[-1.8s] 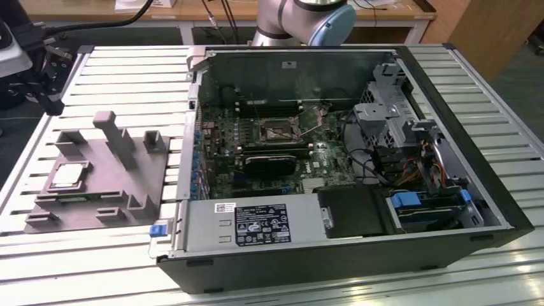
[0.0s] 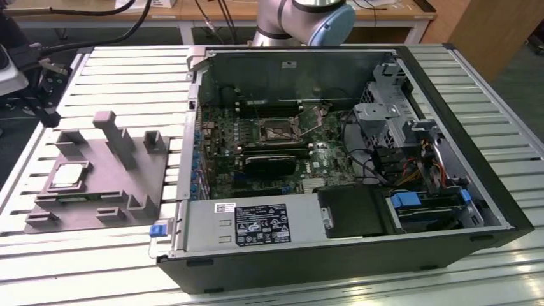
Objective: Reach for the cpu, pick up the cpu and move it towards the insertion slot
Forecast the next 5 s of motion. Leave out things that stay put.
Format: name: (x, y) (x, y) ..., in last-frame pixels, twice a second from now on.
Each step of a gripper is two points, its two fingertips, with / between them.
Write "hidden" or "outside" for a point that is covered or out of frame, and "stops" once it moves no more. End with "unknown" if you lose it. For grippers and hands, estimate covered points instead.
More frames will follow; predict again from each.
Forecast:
gripper: (62, 123)/(61, 123) (62, 128)/(61, 128) (62, 133)/(61, 133) (62, 137)/(61, 137) (61, 142)/(61, 142) (60, 146)/(60, 146) (60, 150)/(59, 150) (60, 154)/(59, 154) (60, 157)/(60, 157) (61, 160)/(60, 160) (62, 163)/(61, 163)

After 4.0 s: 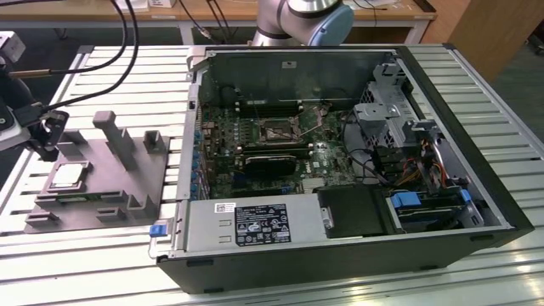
gripper: (60, 157)/(60, 157) (61, 160)/(60, 160) (62, 163)/(61, 163) (64, 166)/(63, 166) (65, 169)/(64, 169) (66, 171)/(65, 171) (68, 174)/(68, 174) (69, 175)/(68, 175) (69, 175)/(68, 175) (75, 175)/(62, 176) (80, 174)/(57, 176)

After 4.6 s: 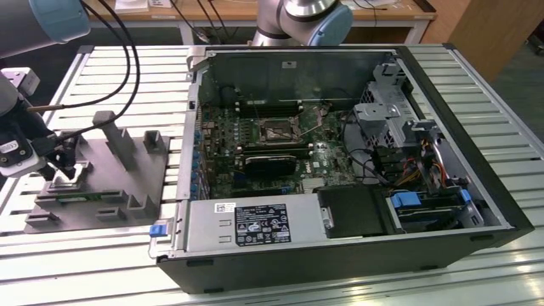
gripper: (76, 175)/(61, 176) (81, 174)/(55, 176) (84, 173)/(52, 176) (85, 175)/(54, 176) (87, 175)/(56, 176) (89, 175)/(58, 177) (90, 175)/(59, 177) (89, 175)/(59, 177) (87, 176)/(63, 177) stops

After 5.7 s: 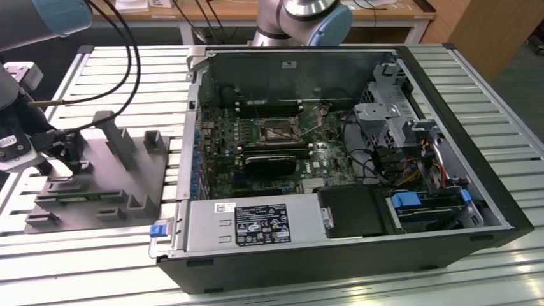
silver square CPU: (62, 168) (57, 163) (53, 160) (48, 155) (43, 149) (37, 143) (31, 137) (25, 129) (17, 122) (8, 110) hidden
gripper: (82, 169)/(57, 171) (79, 165)/(53, 167) (75, 161)/(49, 162) (71, 156)/(44, 157) (67, 151)/(39, 152) (62, 144)/(33, 145) (56, 137)/(27, 138) (50, 130)/(20, 131) (43, 122)/(12, 123) (36, 113)/(3, 114) (28, 103)/outside

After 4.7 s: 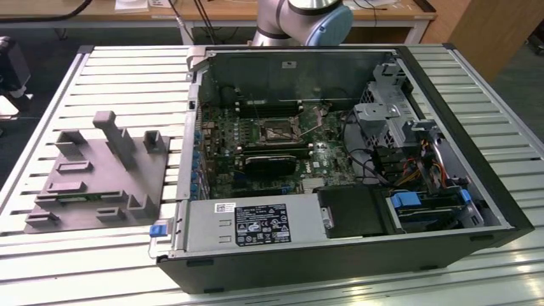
silver square CPU: (4, 105) hidden hidden hidden hidden (3, 85) (14, 84) (28, 84) (44, 83) (61, 83) (78, 82)
gripper: (33, 109)/outside (25, 99)/outside (17, 89)/outside (15, 87)/outside (20, 87)/outside (32, 87)/outside (45, 86)/(10, 87) (61, 86)/(26, 87) (76, 85)/(42, 87) (92, 85)/(58, 86) (107, 85)/(73, 86)

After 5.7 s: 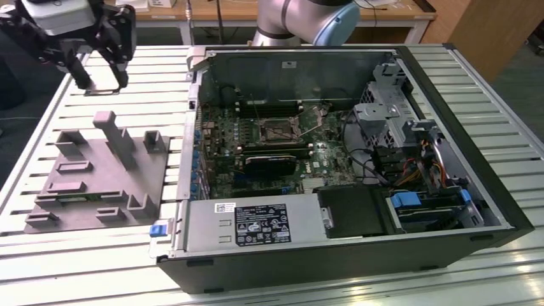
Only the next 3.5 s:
silver square CPU: (102, 82) (119, 81) (134, 80) (153, 80) (172, 79) (189, 79) (205, 79) (222, 78)
gripper: (128, 84)/(95, 85) (145, 83)/(113, 84) (162, 83)/(130, 84) (178, 83)/(146, 84) (195, 82)/(163, 83) (210, 82)/(179, 83) (226, 81)/(196, 82) (242, 81)/(211, 82)

